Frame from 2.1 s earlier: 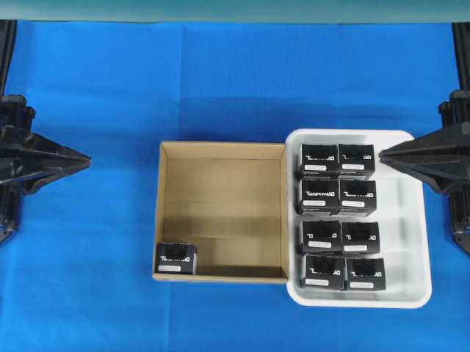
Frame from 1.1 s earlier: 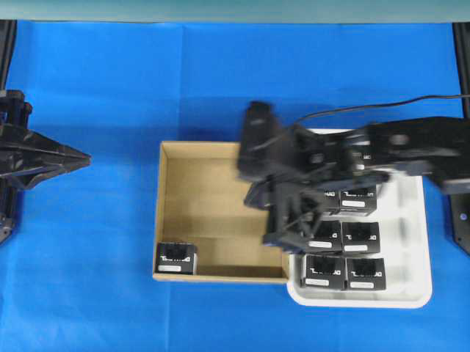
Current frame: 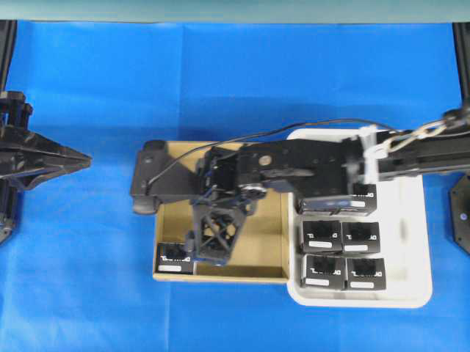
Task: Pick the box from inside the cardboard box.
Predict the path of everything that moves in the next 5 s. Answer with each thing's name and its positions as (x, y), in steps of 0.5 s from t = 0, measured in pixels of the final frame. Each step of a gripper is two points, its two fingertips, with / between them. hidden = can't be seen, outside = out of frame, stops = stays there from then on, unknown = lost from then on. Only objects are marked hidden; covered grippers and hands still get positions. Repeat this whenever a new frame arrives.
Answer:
small black box with white label: (176, 259) (176, 259) (176, 259) (176, 259) (176, 259) (177, 249) (178, 237) (179, 235) (181, 236) (181, 237) (181, 241)
robot's left gripper: (75, 151)/(75, 153) (74, 153)/(74, 154) (71, 156)/(71, 157) (61, 155)/(60, 156) (60, 157)/(60, 159) stops
robot's right gripper: (194, 251)/(199, 200) (173, 271)/(179, 222) (169, 279)/(174, 231) (171, 280)/(175, 233) (172, 272)/(175, 226) (174, 256)/(179, 211) (176, 244)/(182, 200) (174, 246)/(179, 200) (181, 255)/(175, 208) (188, 273)/(180, 226) (178, 267)/(178, 221)

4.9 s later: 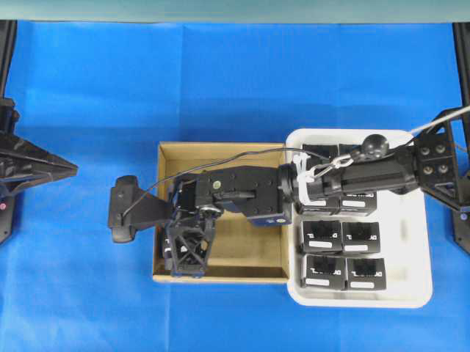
small black box with white label: (181, 241) (181, 241) (176, 228) (222, 174) (321, 184) (386, 190) (393, 189) (396, 191) (396, 197) stops
robot's right gripper: (175, 267)/(175, 221) (180, 266)/(180, 221) (172, 248)/(173, 219) (219, 192)/(221, 159) (329, 201)/(329, 169) (397, 211)/(395, 180) (402, 209)/(401, 180) (392, 211)/(391, 183) (390, 215)/(390, 186) (389, 222)/(388, 179) (386, 207)/(390, 161)

